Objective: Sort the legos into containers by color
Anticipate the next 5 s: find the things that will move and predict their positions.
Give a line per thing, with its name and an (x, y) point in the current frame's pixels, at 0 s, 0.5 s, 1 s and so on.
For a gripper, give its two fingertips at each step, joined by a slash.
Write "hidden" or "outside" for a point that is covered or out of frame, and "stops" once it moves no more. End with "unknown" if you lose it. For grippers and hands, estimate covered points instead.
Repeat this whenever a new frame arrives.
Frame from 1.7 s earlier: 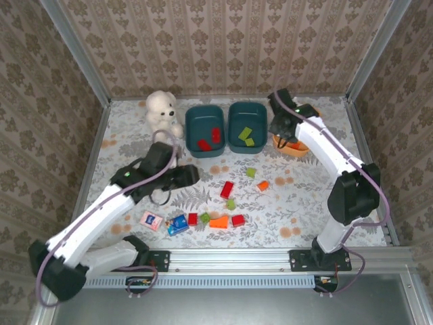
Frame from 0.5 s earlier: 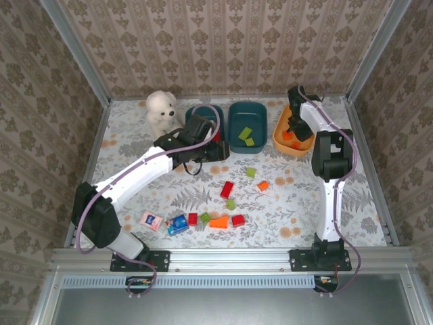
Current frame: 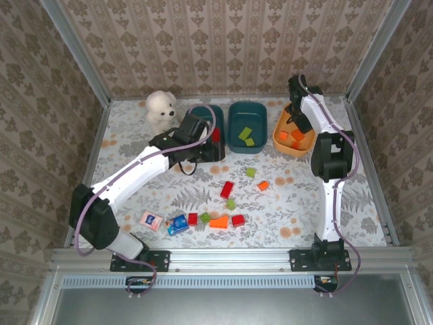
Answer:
red square lego: (238, 220) hidden hidden hidden hidden hidden hidden hidden (206, 135) stops
robot's left gripper: (207, 155)/(222, 154) (224, 191)/(235, 200) (233, 214)/(240, 227) (234, 214)/(242, 229) (235, 217)/(240, 227) (235, 213)/(239, 220) (213, 151)/(220, 154) (203, 130)/(209, 130) (202, 136)/(209, 136) (199, 131)/(212, 131) (174, 140)/(189, 134)
robot's right gripper: (294, 115)/(304, 129) (263, 122)/(280, 132) (281, 171)/(296, 177) (281, 178)/(296, 185) (281, 178)/(296, 185) (280, 177)/(296, 184) (270, 167)/(285, 174) (254, 153)/(268, 160) (253, 149)/(267, 156) (248, 157)/(264, 161) (219, 218)/(228, 201)

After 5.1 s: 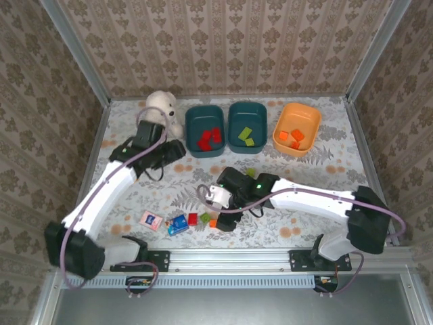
long orange curved lego: (219, 222) hidden hidden hidden hidden (290, 120) (286, 123) stops
robot's left gripper: (166, 158)/(181, 150) (142, 186)/(156, 175) (140, 190)/(155, 179) (145, 187)/(159, 177) (197, 171)/(213, 168) (223, 156)/(237, 156) (224, 154)/(238, 154) (224, 161)/(238, 164) (202, 195)/(217, 202) (200, 209)/(214, 219) (199, 213)/(211, 222)
robot's right gripper: (219, 224)/(224, 205) (214, 229)/(215, 209) (215, 230)/(216, 215) (215, 221)/(215, 215) (253, 151)/(258, 148) (290, 114)/(294, 116) (286, 117)/(291, 119) (284, 112)/(297, 118) (249, 133)/(266, 135) (256, 170)/(271, 170) (258, 177)/(273, 177)

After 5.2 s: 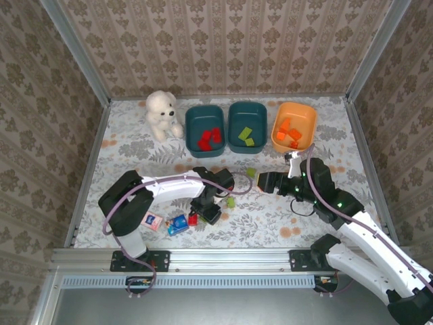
green square lego: (204, 217) (204, 215) hidden hidden hidden hidden (257, 138) stops
robot's left gripper: (201, 214)/(210, 221) (209, 197)/(215, 201) (231, 138)/(238, 139) (252, 131)/(258, 131) (253, 135)/(261, 135) (252, 131)/(263, 130) (208, 116)/(221, 112) (184, 167)/(198, 165) (179, 173)/(194, 171) stops
robot's right gripper: (258, 177)/(273, 177) (258, 175)/(274, 175) (262, 162)/(278, 162) (270, 161)/(288, 163) (274, 162)/(292, 165) (273, 163)/(290, 166) (254, 178)/(272, 175) (255, 176)/(272, 182) (257, 182)/(269, 191) (257, 180)/(266, 188) (259, 181)/(263, 185)

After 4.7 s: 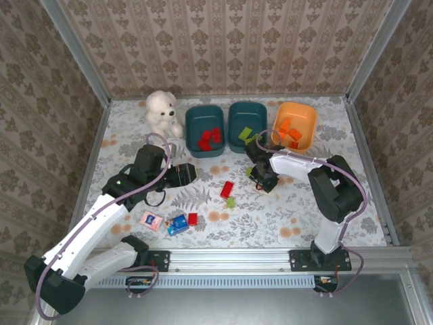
small orange rounded lego: (260, 186) hidden hidden hidden (296, 125) stops
long red lego: (227, 190) (227, 190) (227, 190) (227, 190) (227, 190) (227, 190) (227, 190) (226, 190) (225, 190) (216, 154) (208, 121)
robot's left gripper: (179, 174)/(194, 171) (183, 175)/(197, 173) (213, 164)/(228, 166) (220, 158)/(234, 160) (210, 171)/(225, 174) (198, 185)/(213, 190) (215, 183)/(231, 187) (220, 185)/(235, 190) (222, 189)/(229, 192) (214, 154)/(221, 155) (204, 117)/(211, 118)
robot's right gripper: (258, 181)/(266, 188) (261, 178)/(265, 182) (301, 128)/(305, 132) (300, 118)/(304, 120) (295, 123)/(300, 126) (293, 101)/(306, 109) (258, 142)/(274, 147) (280, 176)/(295, 179) (277, 177)/(292, 180) (273, 174)/(288, 177) (259, 157)/(274, 160)

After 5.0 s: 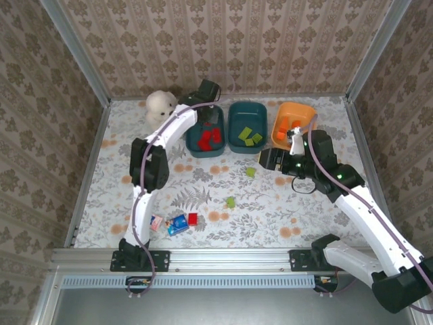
long red lego: (208, 121) (202, 125) (196, 129) stops
green studded lego: (231, 202) (231, 202) (231, 202) (231, 202) (231, 202) (231, 202) (231, 202) hidden hidden (252, 124) (252, 124)
robot's left gripper: (204, 117)/(211, 118) (198, 123)/(204, 123) (192, 129)/(204, 129) (192, 124)/(211, 124) (171, 141)/(192, 136) (165, 171)/(183, 167) (173, 175)/(191, 172) (186, 173)/(203, 171) (185, 173)/(202, 171) (186, 171)/(203, 169) (184, 178)/(202, 178)
robot's right gripper: (259, 157)/(274, 160) (258, 153)/(273, 156) (256, 154)/(271, 158) (249, 168)/(265, 167) (225, 204)/(238, 197) (226, 205)/(236, 201) (230, 190)/(235, 188) (242, 116)/(247, 117) (247, 118)/(251, 120) (249, 119)/(256, 122) (246, 112)/(257, 116)

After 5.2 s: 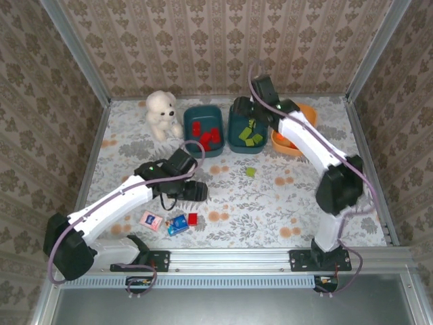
red square lego: (193, 219) (193, 219) (193, 219) (193, 219) (194, 219) (201, 218) (206, 218) (208, 219) (205, 163) (205, 129) (208, 127)
robot's left gripper: (185, 193)/(202, 194) (187, 211)/(204, 211) (188, 211)/(205, 210) (187, 214)/(205, 213) (189, 217)/(205, 215) (202, 211)/(218, 210) (200, 217)/(216, 216) (203, 220)/(212, 219) (207, 173)/(214, 171) (204, 121)/(210, 119) (204, 127)/(211, 124)
robot's right gripper: (238, 108)/(250, 111) (235, 182)/(245, 182) (239, 185)/(248, 184) (240, 185)/(249, 184) (242, 184)/(251, 183) (243, 184)/(252, 184) (246, 186)/(256, 186) (248, 187)/(258, 187) (251, 173)/(261, 173) (242, 154)/(254, 156) (244, 151)/(257, 153)

